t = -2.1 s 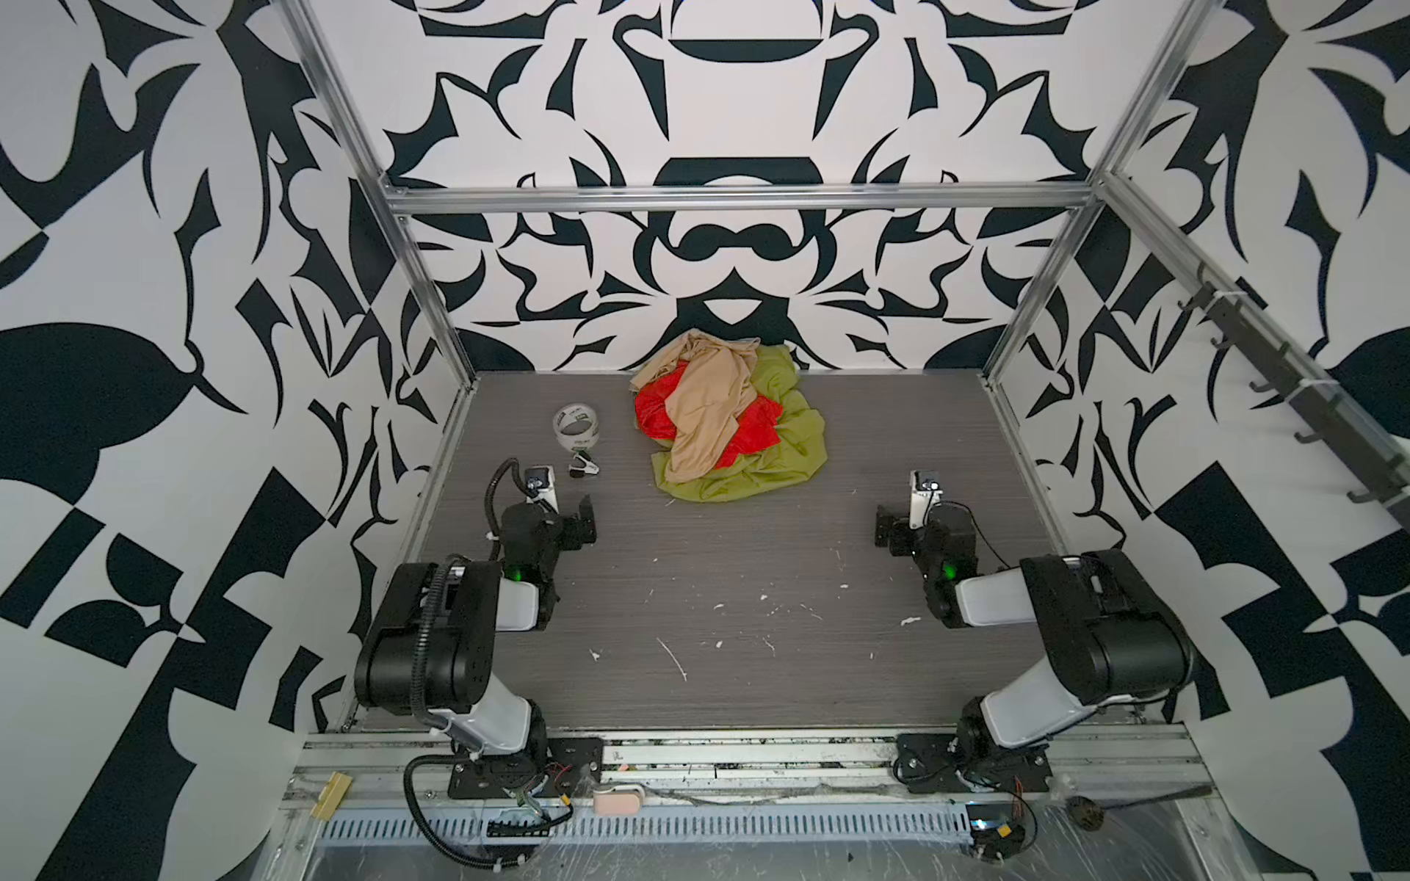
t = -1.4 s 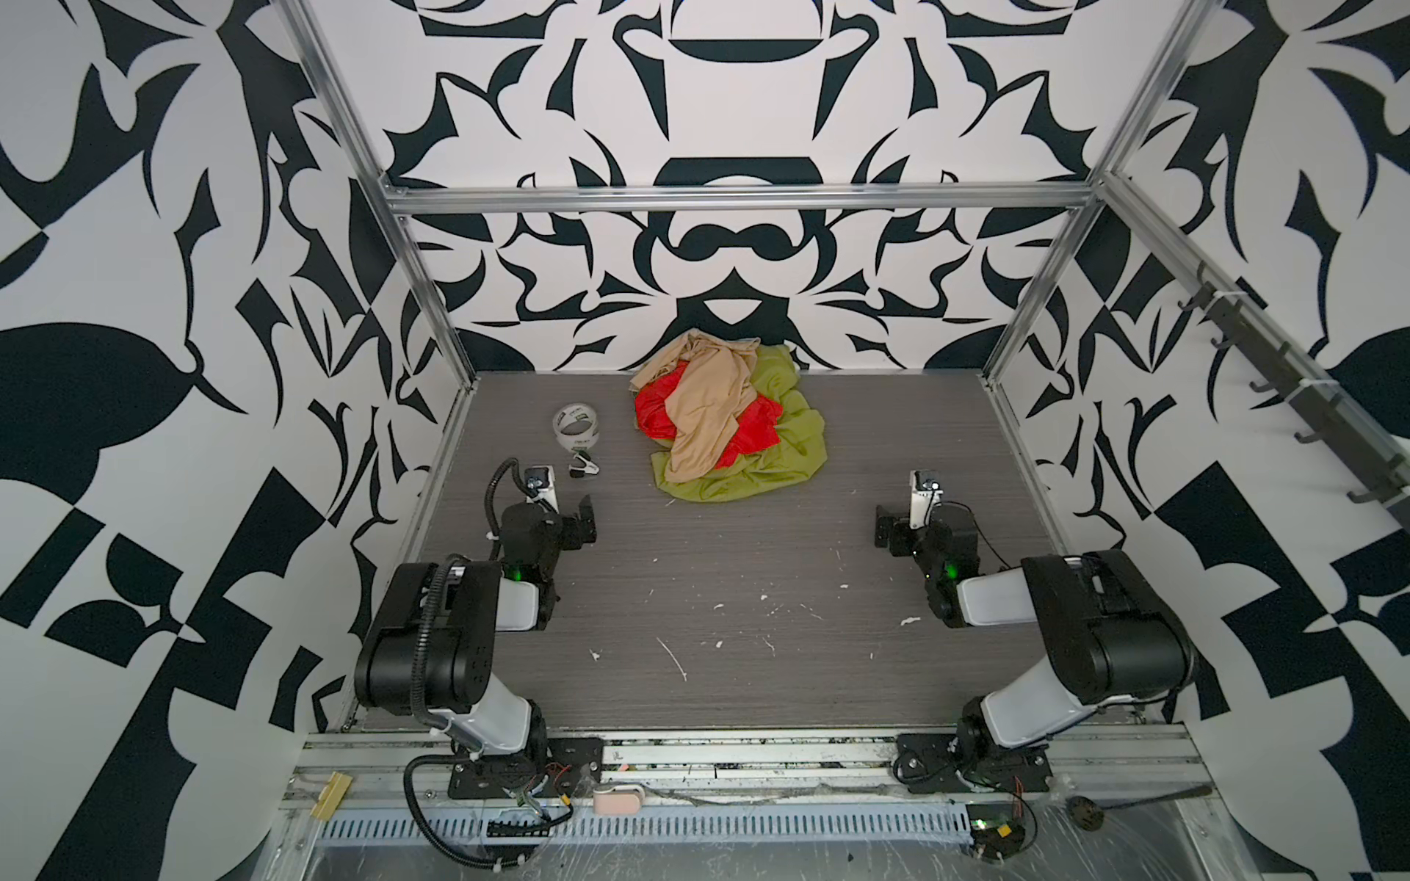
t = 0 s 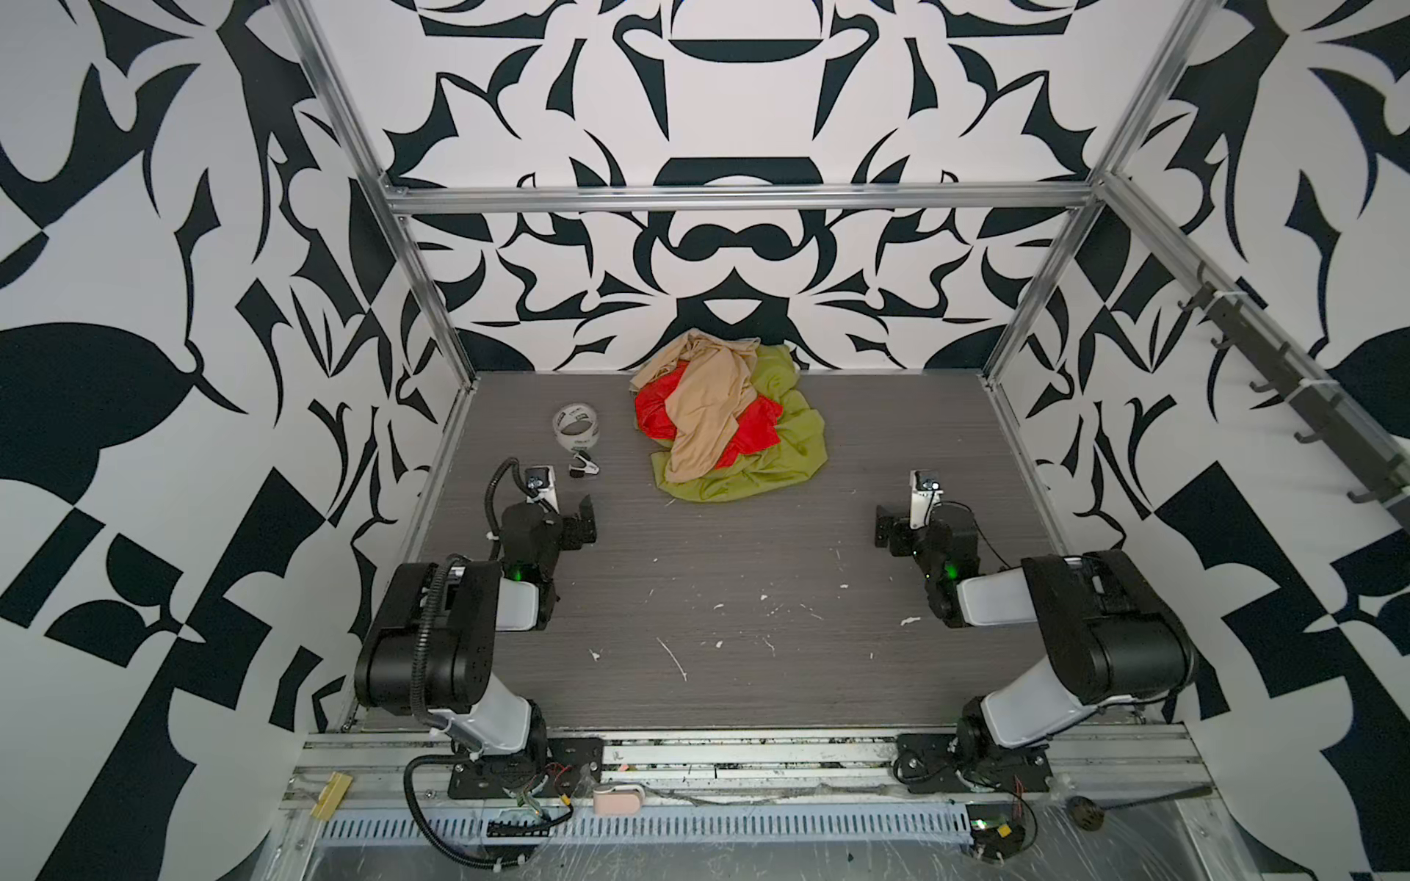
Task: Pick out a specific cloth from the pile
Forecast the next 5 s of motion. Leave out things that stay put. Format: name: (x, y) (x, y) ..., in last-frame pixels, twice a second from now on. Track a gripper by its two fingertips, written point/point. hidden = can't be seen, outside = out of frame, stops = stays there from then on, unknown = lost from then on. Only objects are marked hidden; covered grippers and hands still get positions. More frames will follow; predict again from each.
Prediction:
left gripper: (586, 496)/(553, 496) (586, 496)/(553, 496) (582, 475)/(550, 474) (585, 446)/(556, 442) (615, 432)/(591, 425) (647, 435)/(632, 418) (672, 440)/(657, 416) (684, 440)/(667, 418) (686, 442)/(668, 421) stops
right gripper: (879, 507)/(910, 507) (879, 507)/(910, 507) (882, 488)/(912, 488) (873, 460)/(901, 456) (826, 443)/(850, 425) (773, 428)/(795, 408) (758, 423)/(779, 401) (754, 426)/(774, 404) (754, 423)/(769, 405) (754, 418)/(765, 405) (755, 402)/(763, 394)

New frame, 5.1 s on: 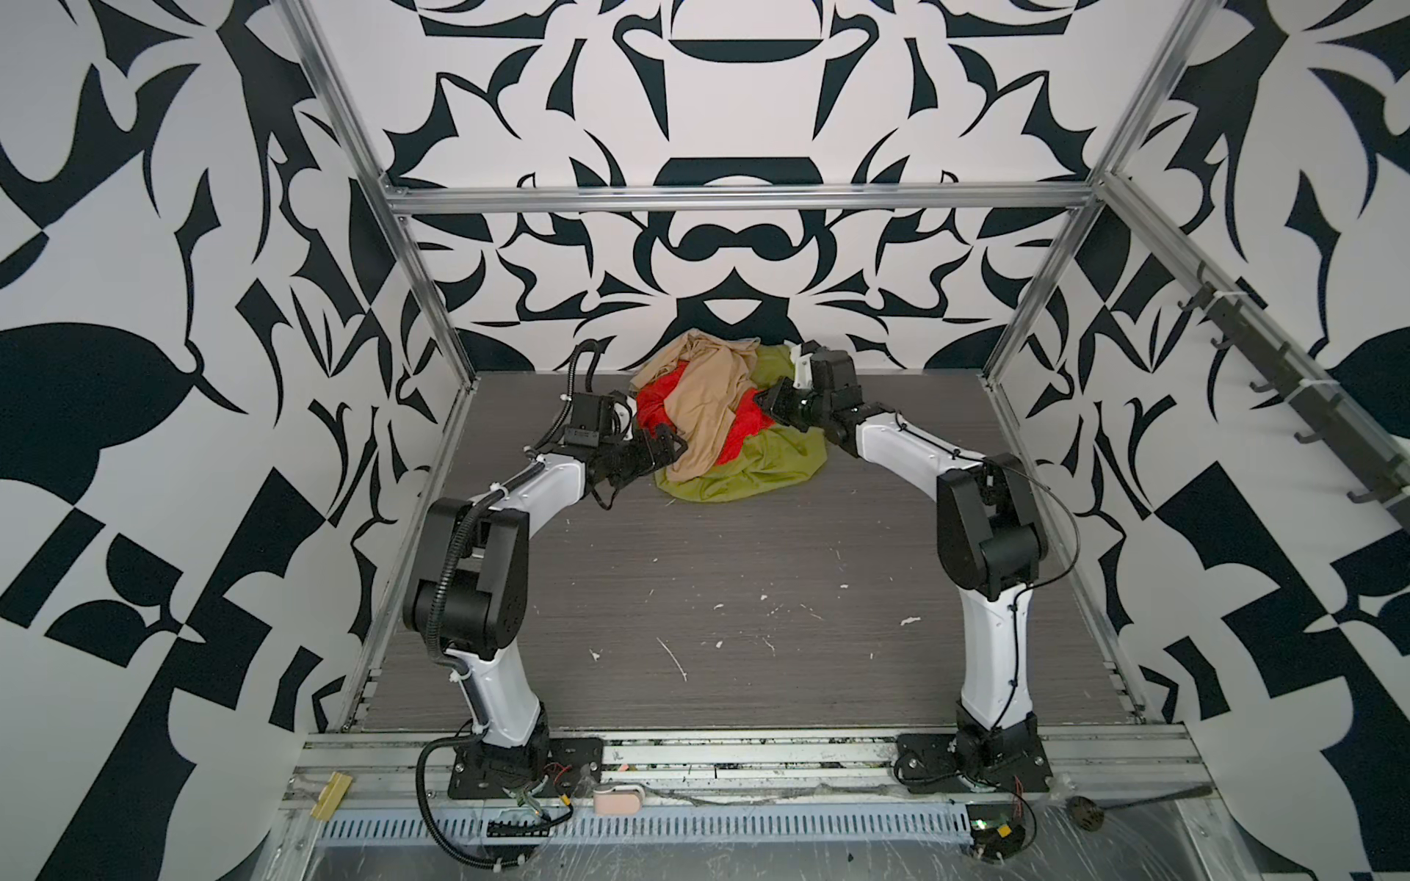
red cloth: (707, 414) (707, 414) (712, 410) (713, 408) (715, 406) (718, 402) (727, 390) stops
tan cloth: (703, 396) (703, 396) (701, 396) (699, 396) (698, 396) (698, 395) (707, 387) (712, 384) (715, 380) (725, 370) (727, 374)
left gripper: (685, 447)/(672, 429) (685, 447)/(672, 429) (687, 447)/(672, 427) (687, 445)/(671, 425) (687, 443)/(670, 423) (684, 441)/(668, 421) (683, 442)/(666, 422) (691, 433)/(673, 414) (701, 419)/(682, 402) (705, 409)/(683, 394) (712, 391)/(691, 377)
right gripper: (756, 399)/(762, 392) (756, 399)/(762, 392) (754, 377)/(760, 370) (754, 369)/(759, 363) (754, 361)/(759, 355) (752, 347)/(758, 340) (753, 314)/(760, 307) (754, 303)/(760, 296) (755, 294)/(761, 287) (760, 274)/(767, 268) (752, 283)/(758, 276)

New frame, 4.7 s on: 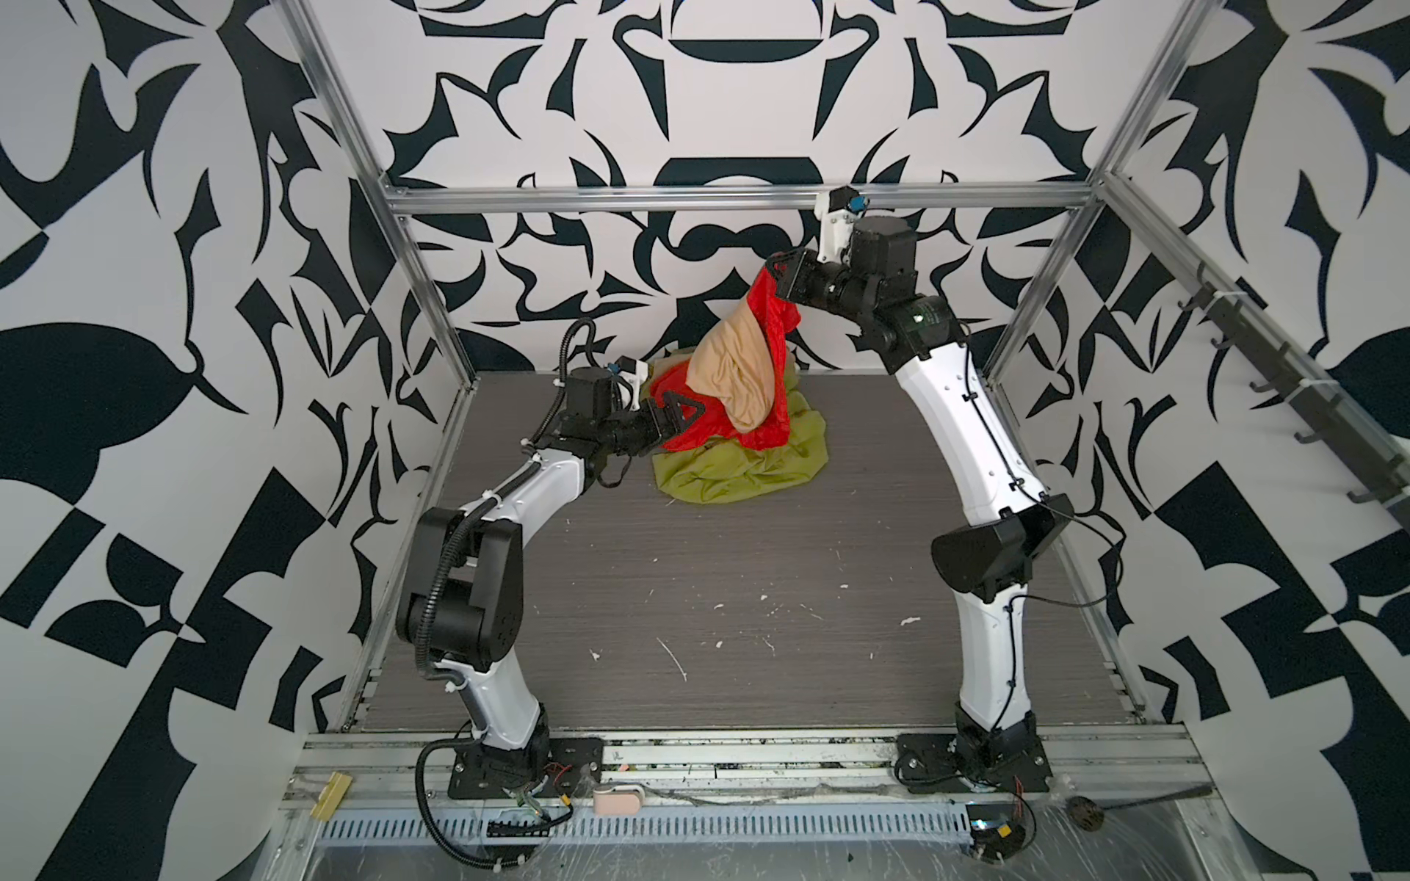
tan cloth: (729, 370) (725, 377) (725, 370) (716, 378) (726, 385) (730, 415) (728, 421) (727, 413) (727, 407) (727, 401) (721, 381)
left gripper: (703, 410)/(681, 396) (718, 379)/(698, 363) (712, 381)/(694, 368) (687, 391)/(671, 380) (683, 396)/(668, 383) (685, 378)/(673, 363) (729, 359)/(715, 347) (771, 345)/(754, 337) (769, 320)/(754, 315) (763, 311)/(751, 304) (741, 283)/(733, 276)
right gripper: (762, 271)/(769, 264) (745, 291)/(751, 284) (758, 275)/(765, 269) (777, 238)/(784, 231) (775, 236)/(781, 230) (760, 269)/(767, 263) (758, 272)/(765, 265) (762, 257)/(769, 251) (758, 256)/(767, 249) (754, 264)/(768, 253) (779, 276)/(795, 262)

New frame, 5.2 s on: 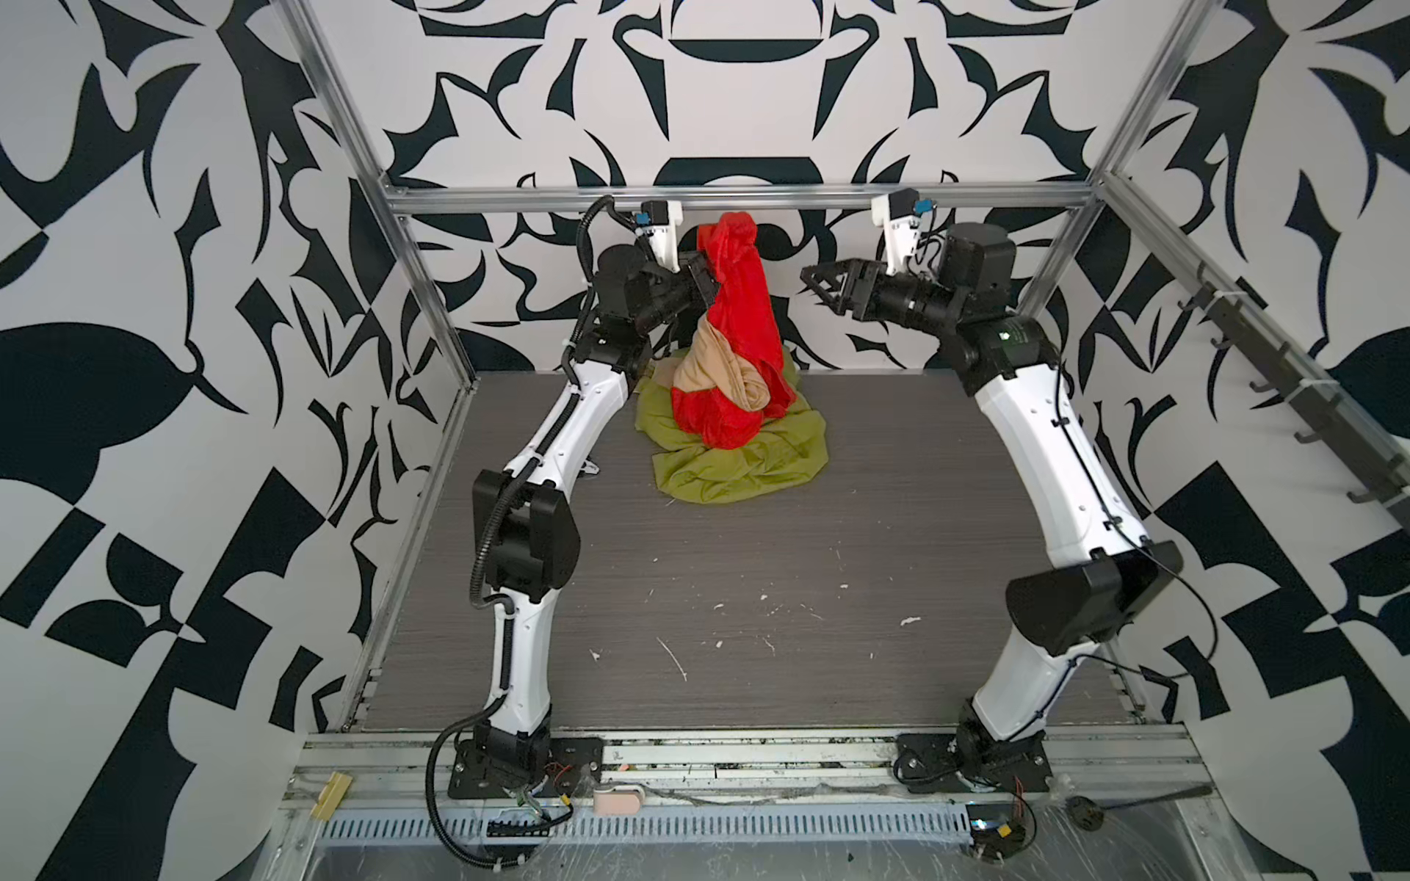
red cloth: (734, 341) (738, 315) (734, 324) (729, 330) (747, 302) (782, 304) (797, 350) (802, 505) (768, 575) (746, 594) (750, 628)
tan cloth: (716, 368) (727, 350) (725, 357) (707, 372) (663, 432) (672, 425) stops
left gripper: (727, 264)/(720, 258) (729, 240)/(723, 233) (729, 251)/(723, 244) (718, 273)/(712, 267) (714, 238)/(707, 231) (734, 231)/(727, 225) (752, 264)/(745, 255) (778, 400)/(773, 389) (746, 481)/(742, 472) (720, 534)/(717, 525) (709, 609)/(705, 596)
right gripper: (800, 282)/(815, 267) (780, 326)/(795, 315) (758, 333)/(767, 324) (769, 306)/(773, 300) (793, 247)/(797, 240) (824, 209)/(831, 203) (855, 260)/(864, 249) (872, 410)/(880, 401) (798, 463)/(802, 454) (783, 525)/(788, 516) (790, 600)/(797, 589)

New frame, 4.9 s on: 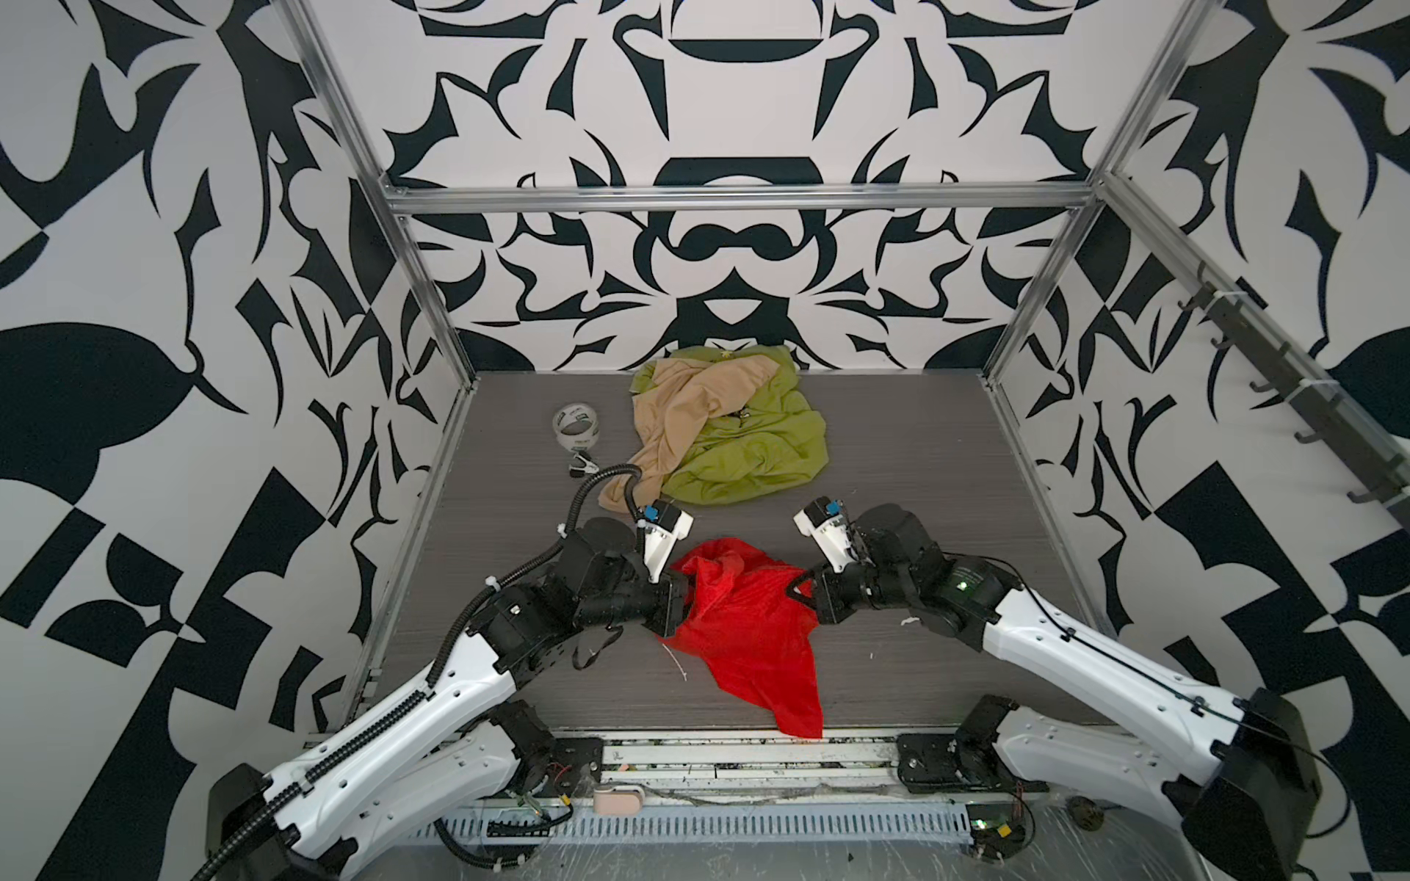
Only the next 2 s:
left gripper: (707, 599)/(705, 588) (715, 649)/(705, 627) (690, 613)/(668, 593) (635, 552)/(607, 542) (590, 504)/(559, 503)
right gripper: (789, 590)/(795, 581) (797, 640)/(806, 619) (815, 609)/(833, 587) (852, 559)/(877, 549) (877, 514)/(907, 513)

